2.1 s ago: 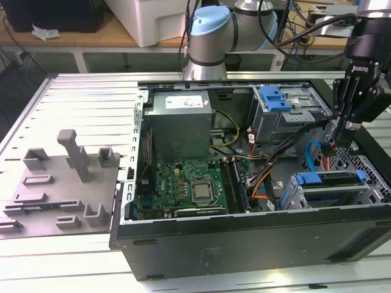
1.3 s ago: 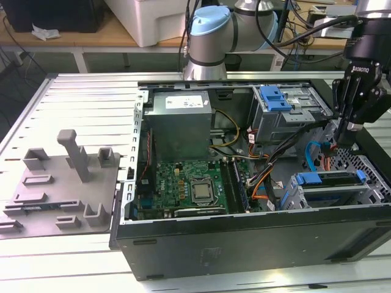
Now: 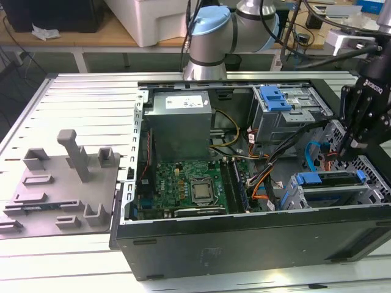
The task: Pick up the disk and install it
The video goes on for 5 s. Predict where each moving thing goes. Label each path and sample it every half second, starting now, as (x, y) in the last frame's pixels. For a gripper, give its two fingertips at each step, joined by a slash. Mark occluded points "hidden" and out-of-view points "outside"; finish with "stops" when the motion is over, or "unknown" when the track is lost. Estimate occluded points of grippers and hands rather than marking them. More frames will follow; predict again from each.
black power connector with orange wires: (344, 159) (345, 163) (346, 165) (346, 164) (346, 164) (348, 166) (348, 166) (348, 166) (347, 166) stops
gripper: (346, 153)/(348, 155) (348, 158)/(350, 161) (347, 158)/(350, 161) (347, 158)/(349, 161) (348, 158)/(350, 162) (349, 159)/(352, 163) (349, 160)/(352, 163) (349, 160)/(352, 163) (347, 159)/(350, 162) (347, 160)/(350, 163) (347, 163)/(350, 166)

